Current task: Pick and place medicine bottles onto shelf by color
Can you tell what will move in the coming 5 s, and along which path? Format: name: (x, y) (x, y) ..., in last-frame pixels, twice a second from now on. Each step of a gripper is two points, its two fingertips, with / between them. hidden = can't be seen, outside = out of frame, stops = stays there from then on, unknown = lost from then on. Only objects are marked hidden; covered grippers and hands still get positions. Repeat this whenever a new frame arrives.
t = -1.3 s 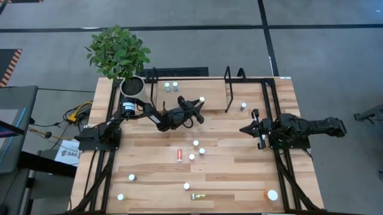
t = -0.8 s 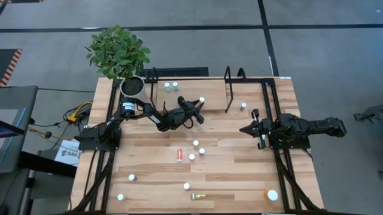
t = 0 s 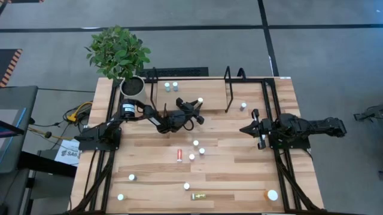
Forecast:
robot's left gripper: (200, 101)/(202, 103) (197, 101)/(200, 103) (197, 101)/(199, 103) (196, 101)/(199, 102) (196, 102)/(199, 104) (195, 102)/(199, 105) (195, 101)/(200, 103) (195, 96)/(201, 100) (199, 95)/(204, 101) (197, 94)/(200, 100) (198, 98)/(200, 105)

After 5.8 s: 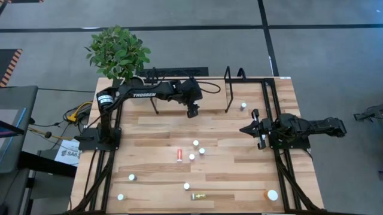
robot's left gripper: (198, 100)/(199, 107) (195, 101)/(197, 106) (196, 102)/(197, 105) (192, 92)/(193, 95) (185, 82)/(186, 86) (184, 81)/(185, 84) (183, 81)/(185, 85) (184, 79)/(186, 83) (187, 78)/(189, 83) (201, 100)/(203, 106) (195, 130)/(199, 134)

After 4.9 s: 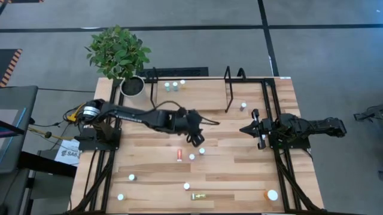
olive bottle with white cap: hidden (196, 144) (196, 144) hidden hidden hidden hidden hidden hidden hidden (174, 92)
robot's left gripper: (198, 125)/(202, 130) (183, 138)/(188, 141) (190, 137)/(193, 141) (193, 137)/(196, 145) (196, 139)/(199, 147) (197, 140)/(199, 143) (200, 131)/(202, 135) (185, 105)/(187, 109) (175, 95)/(177, 98) (171, 90)/(174, 93) (174, 90)/(175, 93)

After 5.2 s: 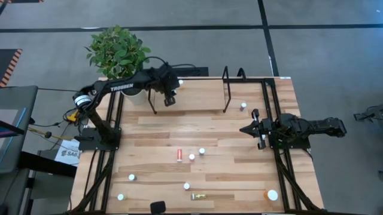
robot's left gripper: (175, 90)/(176, 93) (175, 90)/(175, 94) (176, 90)/(176, 94) (175, 89)/(175, 93) (178, 82)/(178, 88) (190, 95)/(192, 102) (182, 135)/(187, 140) (150, 162)/(158, 165) (128, 172)/(137, 176) (128, 176)/(136, 180) (130, 175)/(135, 178)

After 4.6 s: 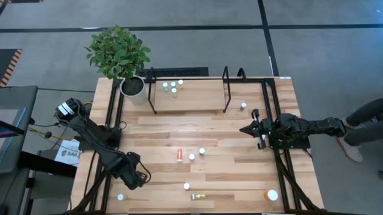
robot's left gripper: (127, 175)/(135, 180) (129, 176)/(134, 179) (135, 176)/(139, 178) (161, 156)/(165, 157) (176, 133)/(179, 135) (168, 106)/(169, 109) (162, 97)/(162, 100) (163, 91)/(162, 94) stops

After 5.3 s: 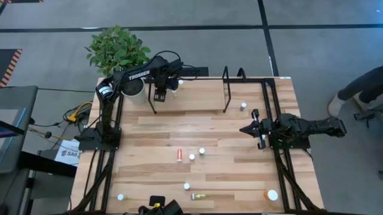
robot's left gripper: (162, 91)/(161, 94) (163, 88)/(163, 94) (175, 88)/(175, 95) (187, 112)/(188, 120) (175, 153)/(179, 161) (145, 175)/(150, 184) (119, 186)/(124, 195) (117, 193)/(121, 201) (119, 192)/(123, 200) (120, 194)/(124, 201) (120, 196)/(123, 200)

